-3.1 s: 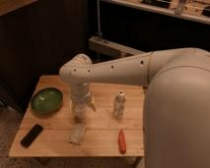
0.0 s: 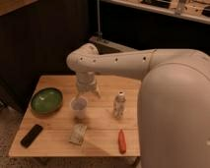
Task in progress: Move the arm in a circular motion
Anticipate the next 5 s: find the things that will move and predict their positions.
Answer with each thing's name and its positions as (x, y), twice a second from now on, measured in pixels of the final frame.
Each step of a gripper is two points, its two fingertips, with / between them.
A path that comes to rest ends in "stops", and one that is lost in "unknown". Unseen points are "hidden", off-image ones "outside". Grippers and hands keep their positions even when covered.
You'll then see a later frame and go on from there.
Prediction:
robot's right gripper: (77, 99)/(98, 96) (65, 89)/(86, 87) (63, 70)/(84, 68) (81, 64)/(100, 64) (102, 64)/(121, 65) (109, 69)/(138, 72) (115, 73)/(144, 78) (123, 83)/(154, 88) (116, 90)/(147, 94) (114, 95)/(136, 97) (108, 99)/(132, 99)

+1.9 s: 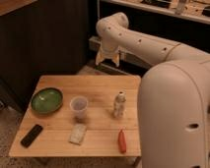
robot's right gripper: (98, 64)/(118, 64) (109, 67)/(137, 70) (112, 72)/(141, 76) (123, 81)/(153, 86) (117, 89)/(149, 94) (114, 95)/(139, 97) (109, 98)/(135, 99) (101, 100)/(115, 99) (98, 104)/(114, 102) (89, 100)/(100, 98) (85, 96)/(88, 95)

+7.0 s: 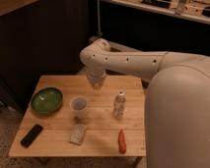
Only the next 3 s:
robot's right gripper: (95, 87)/(96, 87) (93, 92)/(95, 91) (95, 78)/(97, 78) (102, 60)/(103, 60) (118, 56)/(120, 56) (140, 58)/(144, 59) (145, 69)/(147, 69)

